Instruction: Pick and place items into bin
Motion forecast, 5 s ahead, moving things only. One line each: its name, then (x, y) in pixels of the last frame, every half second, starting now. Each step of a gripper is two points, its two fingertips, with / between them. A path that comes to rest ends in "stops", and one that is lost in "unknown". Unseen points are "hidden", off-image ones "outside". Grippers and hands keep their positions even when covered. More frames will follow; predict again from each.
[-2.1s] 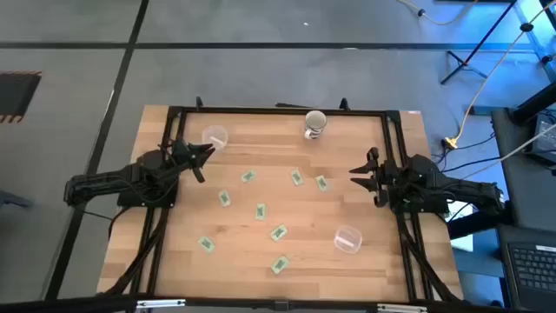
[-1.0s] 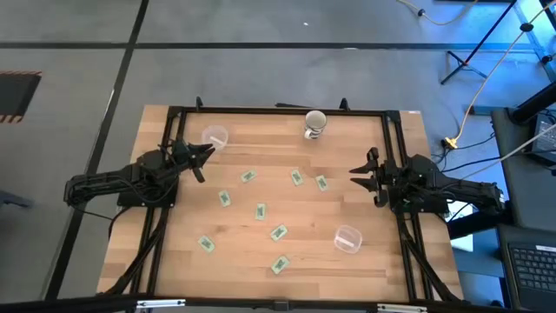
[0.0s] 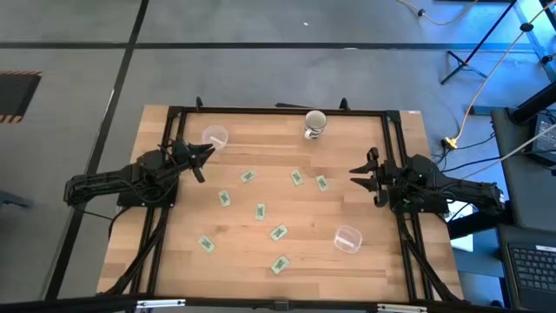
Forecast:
robot's right gripper: (351, 179)/(350, 172) (351, 179)/(350, 172) (352, 179)/(350, 173) (351, 179)/(350, 173) (350, 167)/(350, 162) (350, 170)/(349, 163) (350, 170)/(350, 159) (330, 167)/(333, 158) (316, 180)/(323, 173) (322, 187)/(329, 180) (323, 190)/(330, 184)

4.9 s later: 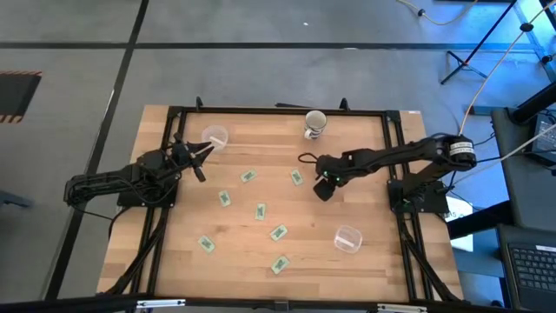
robot's right gripper: (323, 189)/(330, 182) (322, 192)/(329, 185) (324, 191)/(330, 186) (325, 191)/(330, 187) (323, 188)/(327, 184) (324, 190)/(328, 186) (325, 196)/(328, 190) (347, 227)/(351, 221) (353, 243)/(358, 238) (353, 242)/(357, 237) (354, 238)/(359, 232)

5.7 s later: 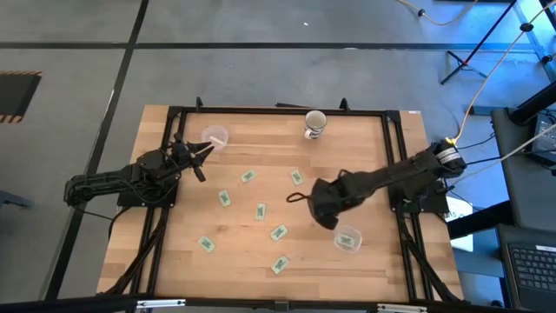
robot's right gripper: (328, 204)/(333, 195) (297, 188)/(302, 174) (293, 183)/(299, 169) (290, 179)/(299, 168) (292, 175)/(302, 165) (293, 182)/(303, 173) (293, 186)/(303, 178) (294, 186)/(304, 179) stops

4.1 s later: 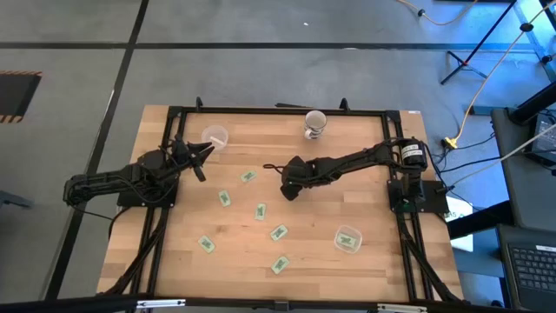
robot's right gripper: (297, 185)/(303, 180) (296, 183)/(301, 178) (296, 183)/(302, 178) (310, 190)/(314, 183) (338, 231)/(343, 223) (350, 244)/(356, 237) (351, 243)/(356, 235) (346, 244)/(352, 237) (350, 244)/(356, 238) (351, 237)/(356, 231) (350, 236)/(356, 230)

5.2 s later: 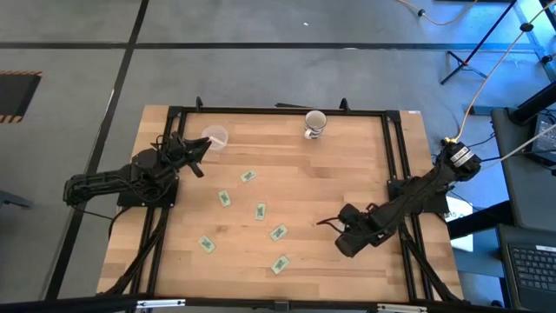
light green packet: (280, 264) (280, 264) (280, 264) (280, 264) (280, 264) (280, 264) (280, 264) (280, 264) (281, 264) (304, 243) (335, 228)
robot's right gripper: (350, 234)/(355, 228) (350, 235)/(360, 226) (332, 229)/(342, 218) (292, 248)/(295, 232) (283, 260)/(286, 246) (283, 263)/(285, 251) (283, 263)/(285, 254) (284, 263)/(285, 258) (285, 261)/(285, 261) (297, 241)/(297, 241) (343, 230)/(343, 230)

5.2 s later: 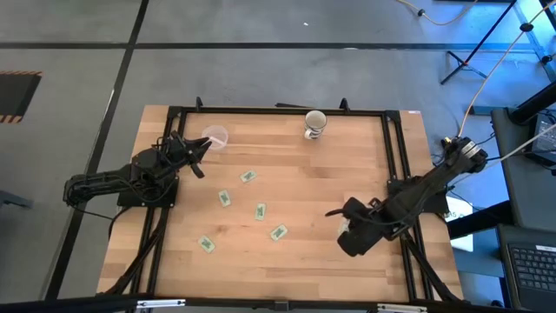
robot's left gripper: (210, 138)/(212, 142) (210, 138)/(212, 142) (210, 138)/(212, 142) (210, 138)/(212, 142) (210, 139)/(212, 142) (214, 142)/(217, 148) (228, 154)/(230, 166) (252, 163)/(253, 175) (259, 168)/(261, 179) (251, 167)/(255, 178) (247, 167)/(252, 178)
robot's right gripper: (352, 230)/(352, 230) (355, 231)/(355, 231) (354, 231)/(355, 230) (338, 221)/(342, 215) (330, 189)/(335, 175) (327, 180)/(330, 166) (330, 168)/(336, 155) (332, 148)/(339, 136) (333, 153)/(340, 141) stops

